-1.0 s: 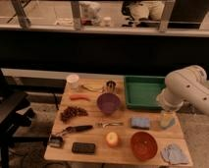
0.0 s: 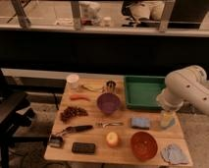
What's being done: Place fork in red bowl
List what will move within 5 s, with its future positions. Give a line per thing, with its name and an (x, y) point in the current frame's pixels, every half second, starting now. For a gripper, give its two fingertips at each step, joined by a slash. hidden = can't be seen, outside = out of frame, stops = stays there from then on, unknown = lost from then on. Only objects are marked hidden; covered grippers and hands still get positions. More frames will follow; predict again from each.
robot's right gripper: (163, 124)/(157, 99) (163, 124)/(157, 99) (163, 124)/(157, 99) (163, 124)/(157, 99) (163, 124)/(157, 100) (156, 128)/(148, 103) (149, 130)/(140, 106) (144, 132)/(133, 108) (138, 134)/(126, 110) (132, 134)/(120, 112) (126, 134)/(115, 112)

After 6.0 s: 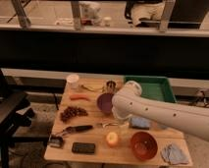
robot's right gripper: (122, 133)/(112, 111) (120, 133)/(110, 112) (117, 132)/(106, 113) (115, 131)/(105, 115) (112, 131)/(102, 115) (111, 130)/(101, 115) (110, 130)/(101, 116) (111, 130)/(102, 116) (111, 130)/(104, 115) stops

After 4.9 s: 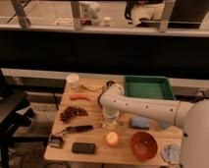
silver fork: (109, 125) (109, 125) (109, 122) (109, 122) (109, 123) (110, 123) (110, 122) (110, 118) (114, 115) (121, 115) (130, 122)
robot's right gripper: (111, 129)/(104, 116) (110, 128)/(105, 116) (110, 125)/(106, 117) (110, 125)/(107, 118) (109, 122)/(108, 121) (110, 122)/(110, 121) (110, 121)/(110, 119) (110, 117)/(109, 116) (114, 113)/(113, 112) (122, 114)/(122, 113) (133, 120)/(133, 119)

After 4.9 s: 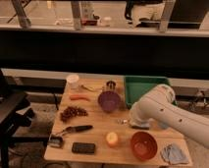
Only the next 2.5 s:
silver fork: (129, 121) (134, 128) (137, 131) (139, 134) (141, 137) (142, 140)
robot's right gripper: (130, 119)/(130, 118) (136, 128)/(136, 126) (141, 131)/(141, 130) (144, 135)/(144, 133) (145, 137)/(145, 135) (146, 144)/(145, 132)

